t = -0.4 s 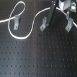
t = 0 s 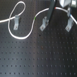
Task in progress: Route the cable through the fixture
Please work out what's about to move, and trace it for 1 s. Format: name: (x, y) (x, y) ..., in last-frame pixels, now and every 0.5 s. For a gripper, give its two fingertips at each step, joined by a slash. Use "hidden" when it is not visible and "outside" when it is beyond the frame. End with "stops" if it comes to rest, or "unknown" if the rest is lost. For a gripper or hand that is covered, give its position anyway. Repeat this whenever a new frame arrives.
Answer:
robot gripper: (69, 17)/(70, 15) (68, 12)/(69, 11) (66, 16)/(67, 14)

